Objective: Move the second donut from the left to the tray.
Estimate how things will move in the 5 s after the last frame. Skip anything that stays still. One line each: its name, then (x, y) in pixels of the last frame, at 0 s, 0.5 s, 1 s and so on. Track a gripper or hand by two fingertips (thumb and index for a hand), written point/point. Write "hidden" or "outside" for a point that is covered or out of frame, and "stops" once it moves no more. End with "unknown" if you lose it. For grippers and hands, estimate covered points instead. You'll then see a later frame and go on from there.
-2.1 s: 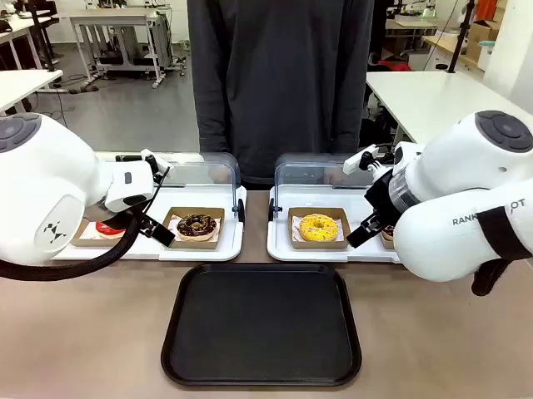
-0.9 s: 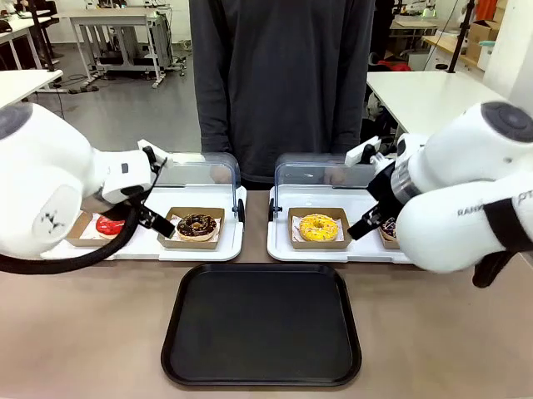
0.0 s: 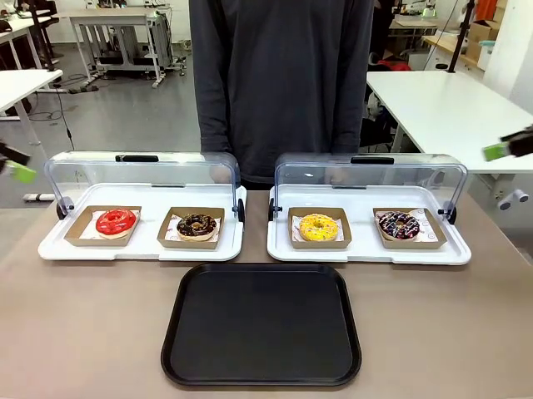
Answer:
hand on the left: (228, 181)/(222, 190) (228, 181)/(222, 190) (228, 181)/(222, 190) (228, 181)/(222, 190) (228, 181)/(222, 190) (228, 181)/(222, 190) (228, 181)/(222, 190) (228, 181)/(222, 190) (228, 181)/(222, 190) (218, 162)/(213, 177) (201, 130)/(197, 156)

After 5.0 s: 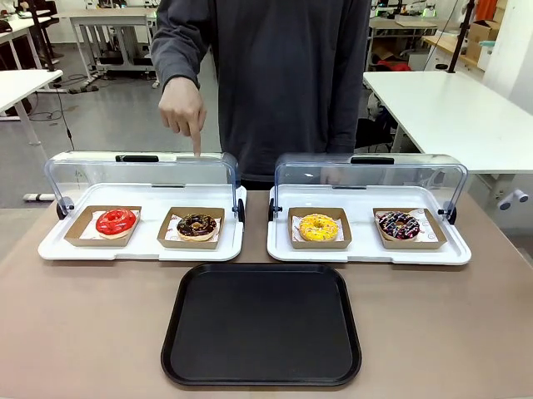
left gripper: outside outside outside outside outside outside (113, 232)/(118, 192) (138, 239)/(143, 201) (156, 243)/(161, 207) (159, 243)/(164, 208) (163, 245)/(168, 211)
hand on the right: (325, 182)/(331, 190) (322, 182)/(328, 190) (315, 181)/(321, 189) (313, 181)/(319, 189) (317, 181)/(323, 190) (323, 182)/(329, 190) (330, 182)/(335, 190) stops

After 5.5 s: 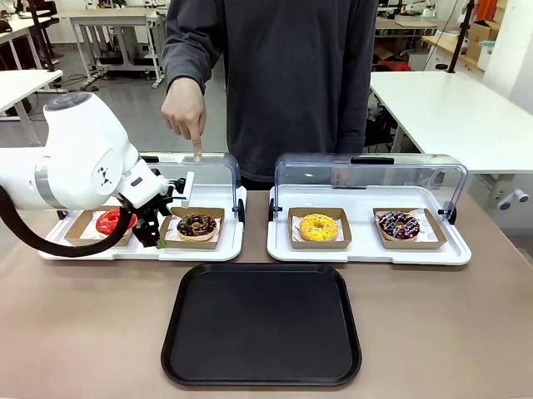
chocolate sprinkle donut in cardboard box: (192, 228) (192, 228) (192, 228) (193, 227) (196, 225) (191, 223) (190, 219) (188, 211) (192, 213) (210, 231) (239, 259)
left gripper: (166, 246)/(171, 214) (168, 247)/(174, 215) (170, 249)/(178, 217) (172, 249)/(180, 219) (174, 245)/(179, 223) (175, 244)/(177, 222) (174, 240)/(175, 218) (171, 234)/(172, 210) (174, 239)/(175, 214) (191, 262)/(192, 235) (220, 292)/(222, 263)
hand on the left: (201, 135)/(198, 160) (201, 135)/(198, 160) (201, 135)/(198, 160) (201, 135)/(198, 160) (201, 135)/(198, 160) (208, 138)/(205, 159) (229, 162)/(223, 169) (229, 180)/(223, 189) stops

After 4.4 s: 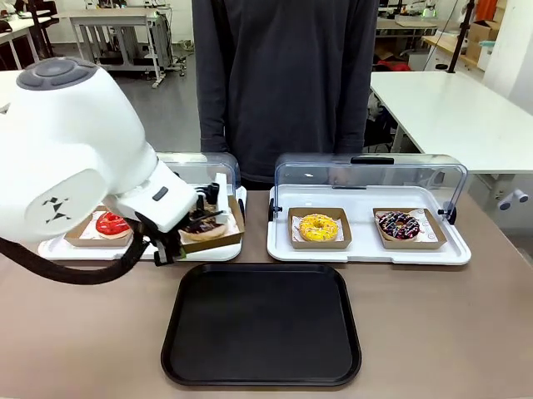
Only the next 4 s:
chocolate sprinkle donut in cardboard box: (204, 225) (234, 254) (254, 279) (263, 297) (263, 304) stops
left gripper: (184, 256)/(185, 229) (216, 286)/(217, 258) (234, 312)/(236, 283) (241, 331)/(244, 302) (240, 339)/(244, 309) (236, 345)/(242, 301) (232, 347)/(238, 294) (228, 351)/(235, 295) (226, 353)/(233, 295)

